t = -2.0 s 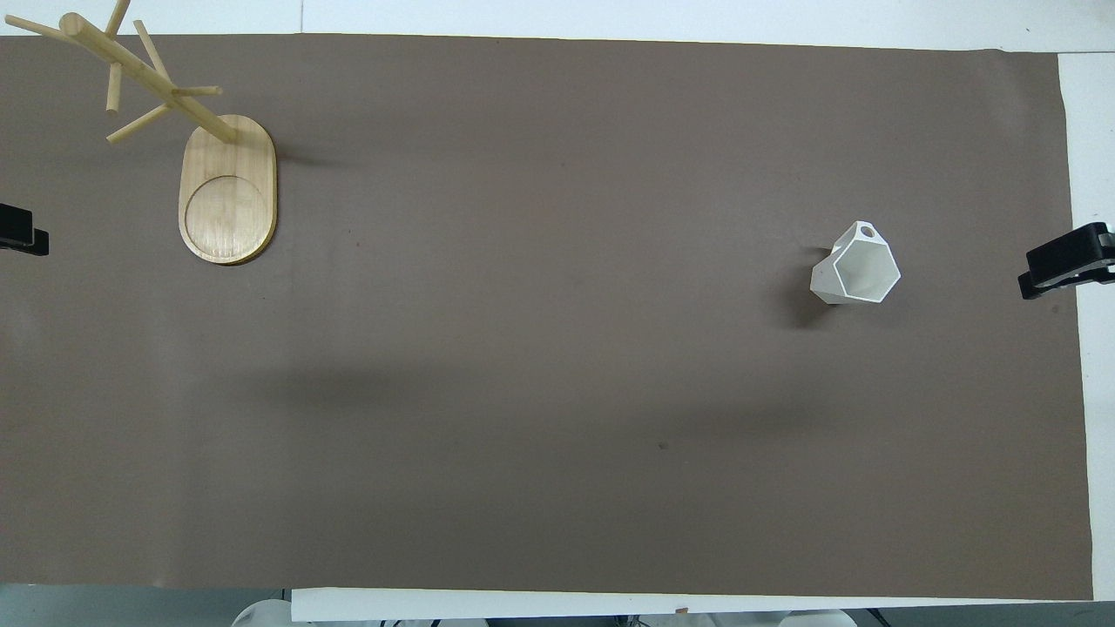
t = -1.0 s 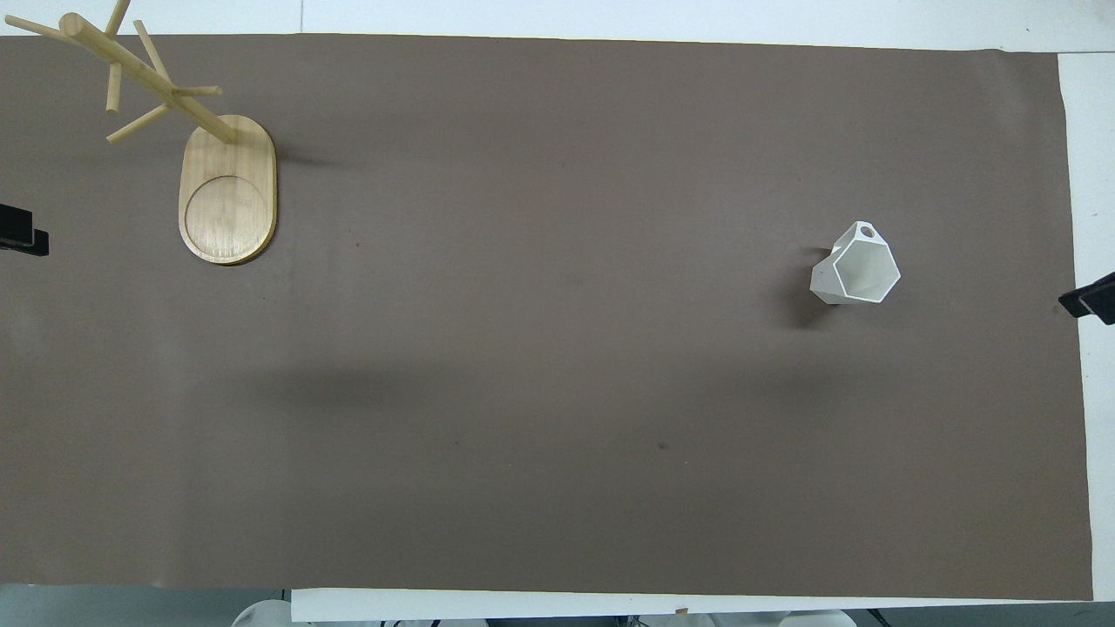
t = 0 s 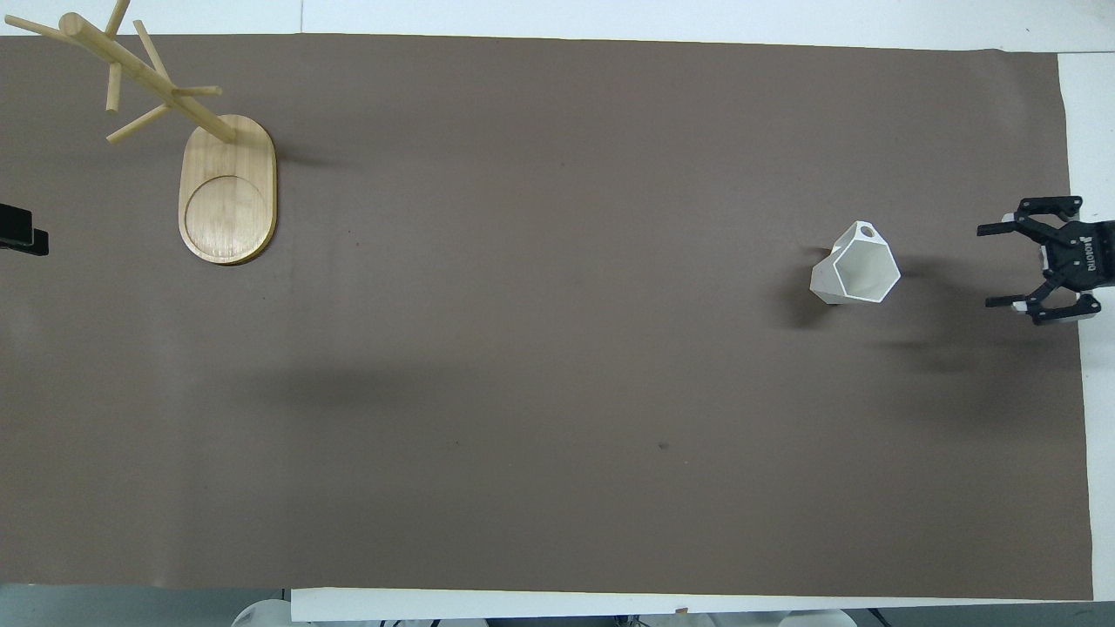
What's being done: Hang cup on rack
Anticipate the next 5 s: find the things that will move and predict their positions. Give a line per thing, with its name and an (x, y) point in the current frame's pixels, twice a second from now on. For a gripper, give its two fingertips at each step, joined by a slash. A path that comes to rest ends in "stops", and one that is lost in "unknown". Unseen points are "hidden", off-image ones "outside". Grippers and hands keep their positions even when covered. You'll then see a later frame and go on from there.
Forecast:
white faceted cup: (857, 266) (857, 266) (857, 266) (857, 266) (852, 268) (850, 271) (846, 276) (836, 284) (832, 283) (815, 279) (678, 227)
robot's left gripper: (34, 243)/outside (34, 243)/outside (36, 244)/outside (41, 250)/outside (40, 246)/outside (42, 246)/outside (45, 247)/outside (45, 247)/outside (45, 247)/outside (44, 242)/outside (60, 225)/outside
robot's right gripper: (978, 232)/(987, 298) (895, 265)/(899, 327) (876, 264)/(878, 326) (863, 257)/(863, 318) (849, 257)/(849, 318) (847, 257)/(847, 318) (837, 260)/(837, 321) (818, 265)/(819, 326) (806, 260)/(807, 321) (794, 265)/(795, 317) (658, 202)/(655, 257)

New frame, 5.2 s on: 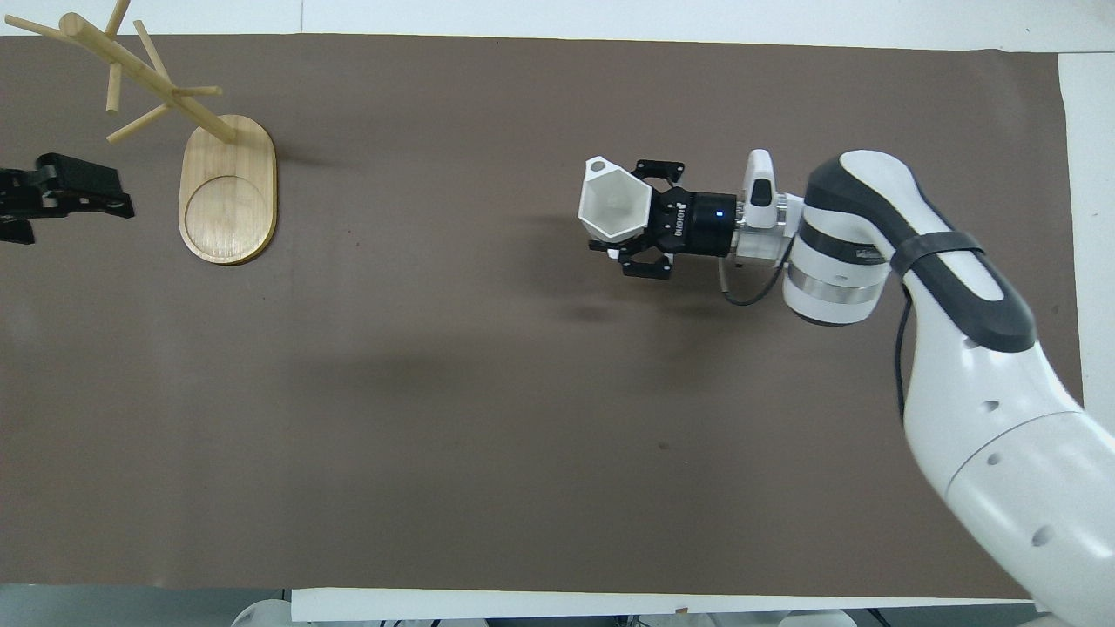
white faceted cup: (613, 202) (474, 207) (451, 233) (440, 245) (440, 247) (444, 238) (443, 224) (406, 179) (328, 128) (303, 136) (280, 140)
robot's left gripper: (119, 207)/(26, 232) (308, 209)/(232, 257) (391, 196)/(332, 253) (425, 229)/(372, 282) (420, 252)/(398, 275) (412, 260)/(410, 262) (418, 244)/(415, 247) (386, 198)/(384, 201) (295, 159)/(294, 162) (283, 168)/(283, 171) (257, 170)/(255, 172)
robot's right gripper: (594, 187)/(587, 241) (472, 194)/(454, 248) (446, 216)/(433, 273) (431, 223)/(417, 280) (431, 222)/(417, 280) (435, 217)/(419, 274) (460, 194)/(439, 262) (646, 165)/(643, 235) (833, 196)/(838, 261) (972, 202)/(947, 268) (1064, 236)/(987, 275)

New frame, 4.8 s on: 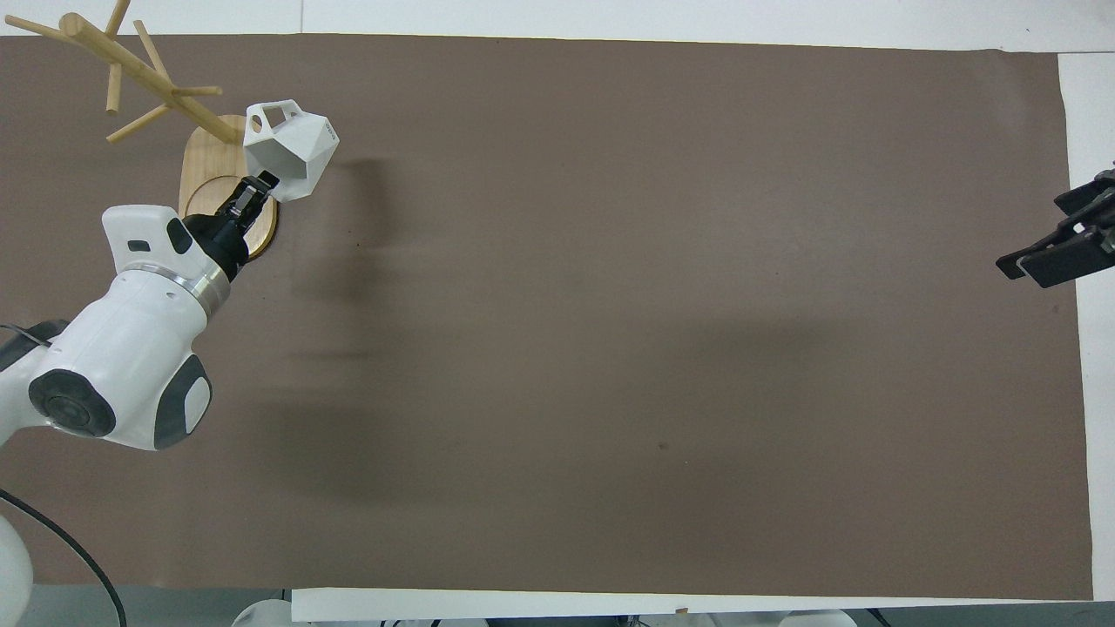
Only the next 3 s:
white faceted cup: (291, 148) (265, 129) (248, 121) (221, 116) stops
robot's left gripper: (266, 176)/(265, 178) (242, 160)/(241, 162) (226, 150)/(225, 152) (202, 150)/(200, 154) (191, 142)/(171, 189) (152, 159)/(106, 215) (127, 196)/(48, 233)
robot's right gripper: (1062, 210)/(1005, 266) (1102, 278)/(1007, 287) outside/(1028, 305) outside/(1023, 309) stops

